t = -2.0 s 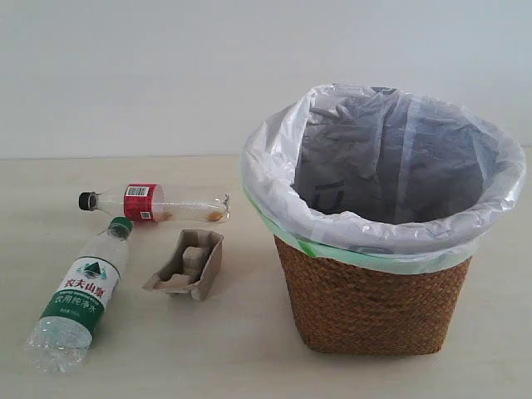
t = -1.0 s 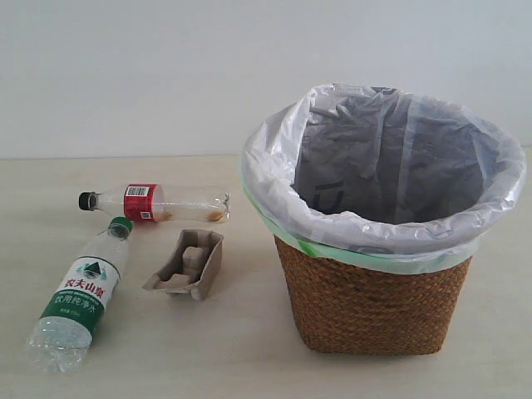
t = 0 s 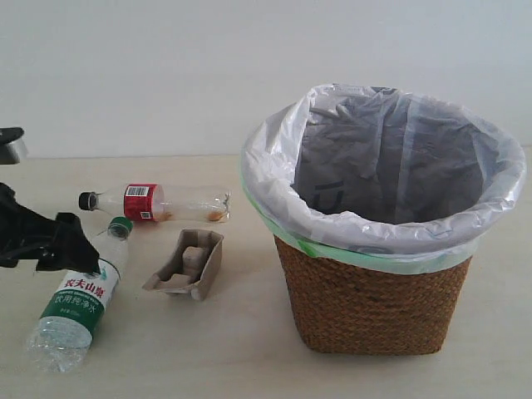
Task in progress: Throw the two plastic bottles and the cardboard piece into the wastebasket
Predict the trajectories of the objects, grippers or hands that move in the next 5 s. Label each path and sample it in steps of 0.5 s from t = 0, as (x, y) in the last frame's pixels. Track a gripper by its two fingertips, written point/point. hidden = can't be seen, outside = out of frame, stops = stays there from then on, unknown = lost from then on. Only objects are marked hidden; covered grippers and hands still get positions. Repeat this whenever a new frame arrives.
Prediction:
green-label water bottle: (81, 294) (67, 276) (53, 257) (42, 243) hidden hidden (154, 146) (17, 387) hidden hidden hidden
robot's left gripper: (63, 281)/(134, 300) (85, 309)/(150, 328) (96, 319)/(131, 336) (38, 212)/(79, 231) outside (187, 110)/(215, 104) outside (91, 247)/(143, 286) (18, 320)/(51, 389) outside outside

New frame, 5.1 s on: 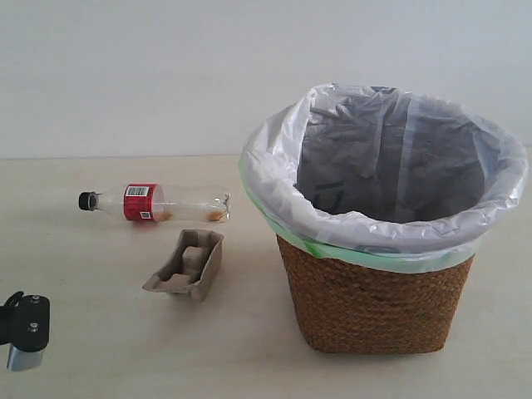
green-label water bottle: hidden hidden hidden hidden (110, 144) (313, 201) (347, 222) (345, 226) stops
robot's left gripper: outside outside outside outside outside outside (232, 56)/(312, 104) (107, 165)/(137, 215) (203, 199)/(199, 253) (173, 182)/(192, 221) (148, 142)/(188, 145)

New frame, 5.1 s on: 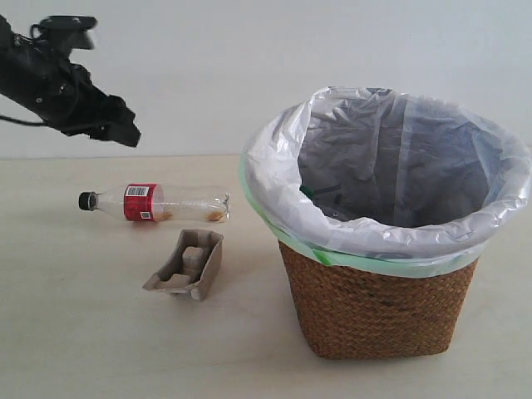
red-label clear bottle: (156, 203) (157, 202) (157, 201) (158, 199) (69, 121) hidden hidden (273, 17) (376, 132) (326, 195) (326, 195)
robot's left gripper: (174, 155)/(201, 174) (184, 202)/(171, 239) (194, 202)/(182, 252) (191, 212)/(186, 249) (110, 138)/(130, 173) outside outside (350, 56)/(399, 47) (354, 24)/(445, 36) (225, 111)/(282, 168) (167, 220)/(216, 280)

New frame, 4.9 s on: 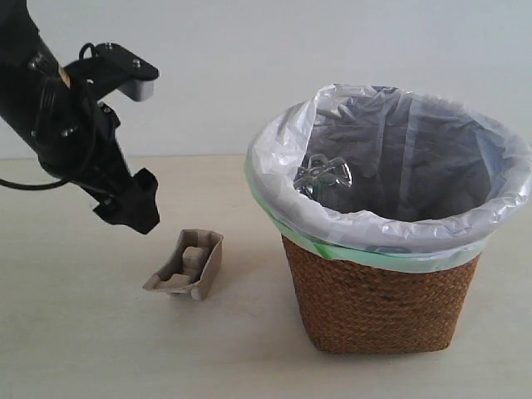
cardboard egg carton piece: (189, 265) (189, 265) (189, 265) (180, 256) hidden hidden (236, 258) (214, 256) (216, 254) (208, 237) (168, 144)
robot's left gripper: (152, 207)/(198, 270) (211, 256)/(259, 308) (220, 271)/(267, 319) (227, 298)/(248, 322) (162, 193)/(180, 211) outside (287, 69)/(346, 80) (223, 248)/(250, 293) (259, 255)/(279, 300) (257, 264)/(270, 293) (114, 66)/(145, 97)

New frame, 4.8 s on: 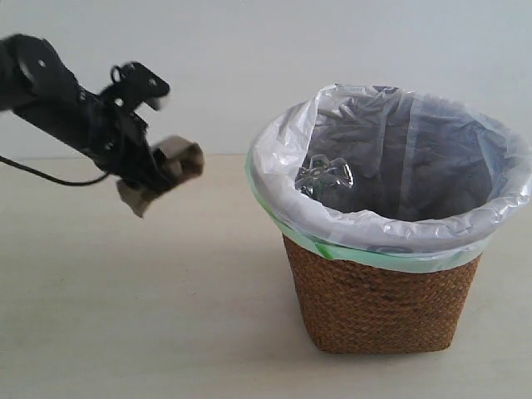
cardboard egg carton piece: (160, 174) (179, 100) (319, 159) (409, 221) stops
robot's left gripper: (199, 179)/(219, 204) (130, 84)/(162, 113) (370, 24)/(439, 81) (333, 71)/(355, 92) (222, 132)/(225, 135) (7, 123)/(10, 125) outside outside outside outside outside

